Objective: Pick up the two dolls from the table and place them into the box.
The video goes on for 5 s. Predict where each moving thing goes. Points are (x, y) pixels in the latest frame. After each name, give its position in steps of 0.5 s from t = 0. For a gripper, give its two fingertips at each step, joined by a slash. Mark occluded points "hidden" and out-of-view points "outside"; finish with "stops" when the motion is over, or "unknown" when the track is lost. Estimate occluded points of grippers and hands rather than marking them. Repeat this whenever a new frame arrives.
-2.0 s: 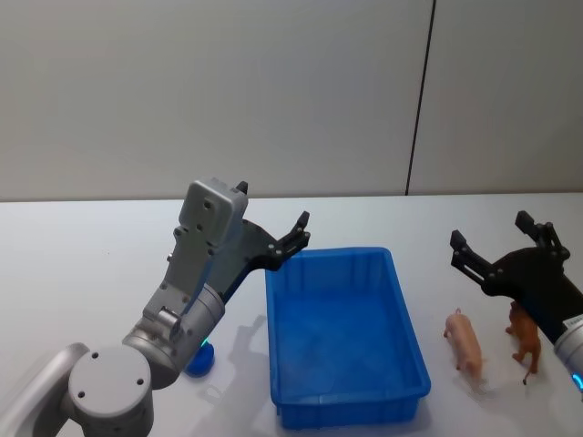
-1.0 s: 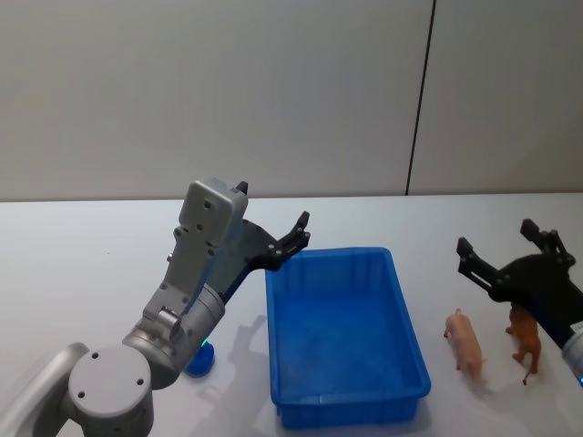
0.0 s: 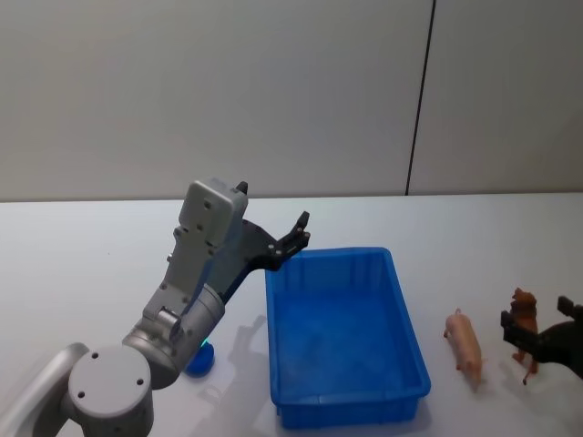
brown toy lion: (524, 330) (524, 330) (524, 330) (513, 299) (503, 268) (445, 297) (387, 326) (353, 343) stops
robot's right gripper: (505, 321)/(558, 306) (499, 342)/(550, 328) (503, 347)/(538, 338) (516, 336)/(532, 333) (500, 290)/(516, 285) (450, 263)/(464, 255) (375, 287)/(388, 276) (338, 312)/(371, 285) (373, 308)/(417, 279) (423, 324)/(469, 301) (436, 347)/(483, 327)

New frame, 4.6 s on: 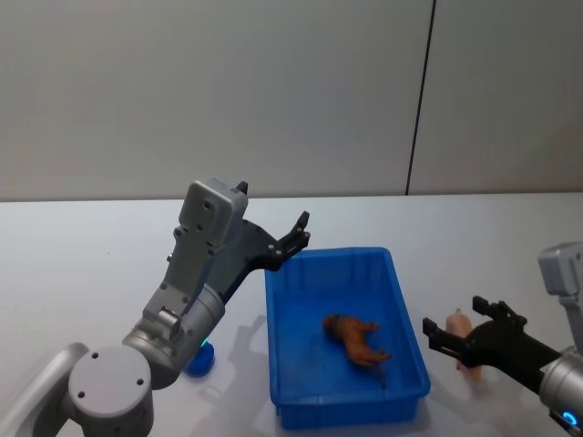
pink toy pig: (465, 345) (464, 343) (463, 341) (461, 332) (450, 292) (396, 265) (363, 359) (357, 378) stops
robot's left gripper: (245, 184)/(303, 213) (245, 184)/(303, 213) (245, 184)/(303, 213) (245, 184)/(303, 213) (245, 184)/(303, 213) (245, 184)/(303, 213) (245, 184)/(303, 213) (245, 184)/(303, 213) (243, 188)/(300, 217) (206, 225)/(264, 251) (168, 276)/(226, 298)
robot's right gripper: (427, 328)/(474, 306) (438, 353)/(484, 333) (447, 364)/(482, 350) (458, 354)/(476, 346) (447, 316)/(465, 306) (395, 289)/(412, 276) (356, 298)/(391, 270) (388, 300)/(431, 268) (423, 309)/(467, 278) (434, 311)/(478, 280) (437, 312)/(481, 281)

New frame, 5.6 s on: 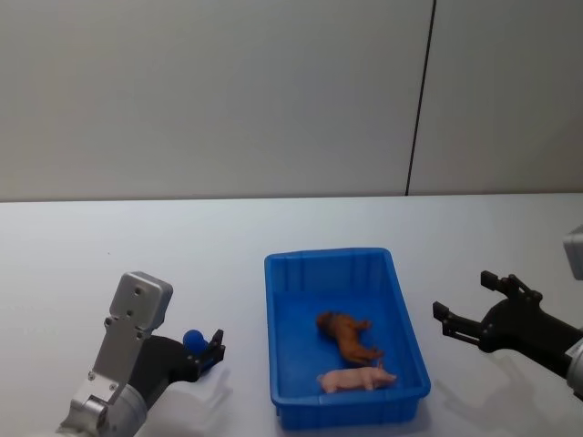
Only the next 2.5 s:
small blue rounded toy: (197, 355) (197, 355) (200, 355) (201, 330) (231, 306) (279, 283)
robot's left gripper: (162, 311)/(217, 332) (169, 327)/(220, 347) (185, 341)/(219, 355) (191, 333)/(216, 345) (217, 277)/(237, 288) (276, 257)/(298, 271)

